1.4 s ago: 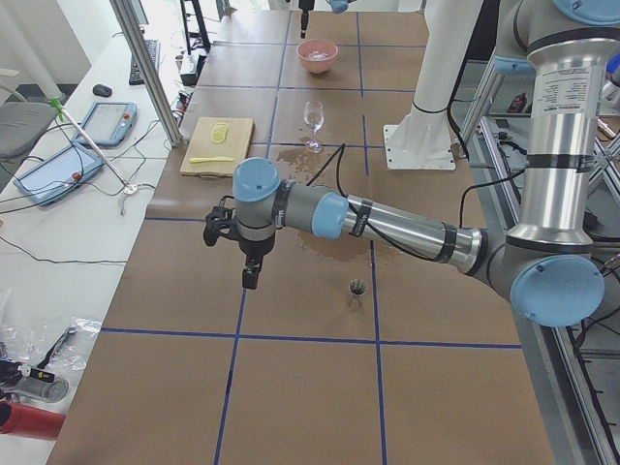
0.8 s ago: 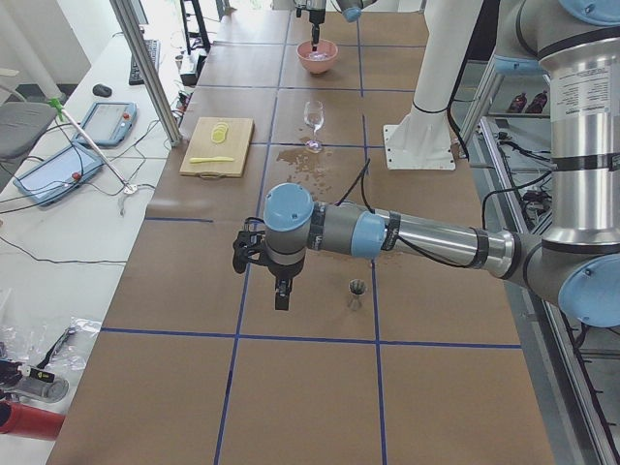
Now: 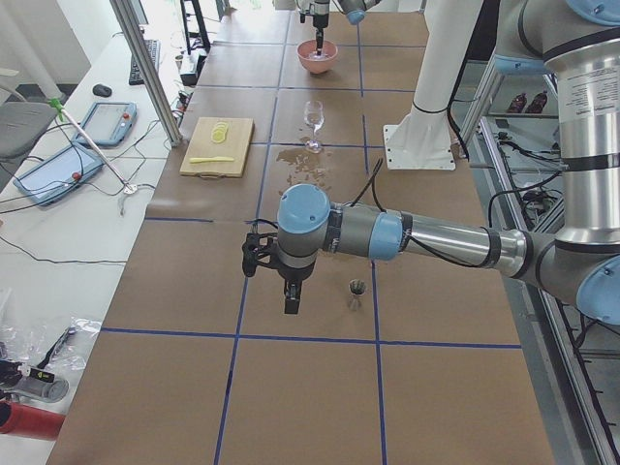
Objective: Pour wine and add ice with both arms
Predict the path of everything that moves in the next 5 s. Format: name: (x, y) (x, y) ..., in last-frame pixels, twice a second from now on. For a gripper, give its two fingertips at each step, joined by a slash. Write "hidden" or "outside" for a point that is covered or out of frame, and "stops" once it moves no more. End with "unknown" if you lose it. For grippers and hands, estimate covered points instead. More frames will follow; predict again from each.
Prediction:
clear ice cube: (319, 55) (316, 54) (313, 53) (312, 59) (314, 74) (315, 88) (316, 96) (316, 104) (315, 111) (314, 119) (314, 123)
robot's left gripper: (290, 308)/(293, 273) (292, 313)/(296, 277) (293, 316)/(297, 281) (300, 337)/(312, 302) (304, 336)/(316, 301) (296, 328)/(311, 294) (298, 334)/(313, 300) (304, 341)/(320, 307) (305, 343)/(321, 309) (299, 340)/(312, 305) (295, 337)/(306, 302)
robot's right gripper: (320, 57)/(320, 52) (319, 58)/(319, 54) (316, 57)/(316, 55) (306, 54)/(306, 53) (306, 71)/(307, 70) (317, 92)/(318, 91) (319, 99)/(320, 98) (316, 104)/(318, 103) (311, 97)/(316, 93) (302, 69)/(306, 62) (301, 34)/(301, 25)

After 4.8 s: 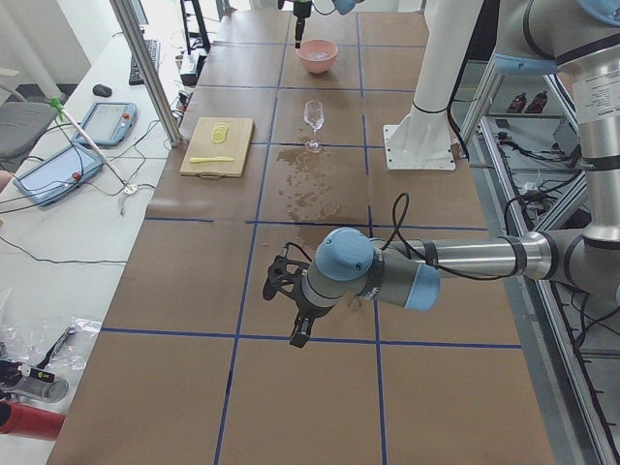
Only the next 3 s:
robot's left gripper: (295, 337)/(306, 302) (296, 338)/(307, 302) (295, 338)/(307, 303) (306, 353)/(316, 316) (303, 354)/(309, 318) (286, 332)/(294, 297) (270, 322)/(280, 288)
robot's right gripper: (299, 50)/(301, 42) (307, 19)/(306, 10) (313, 9)/(312, 0) (318, 10)/(316, 2) (320, 13)/(318, 6) stops

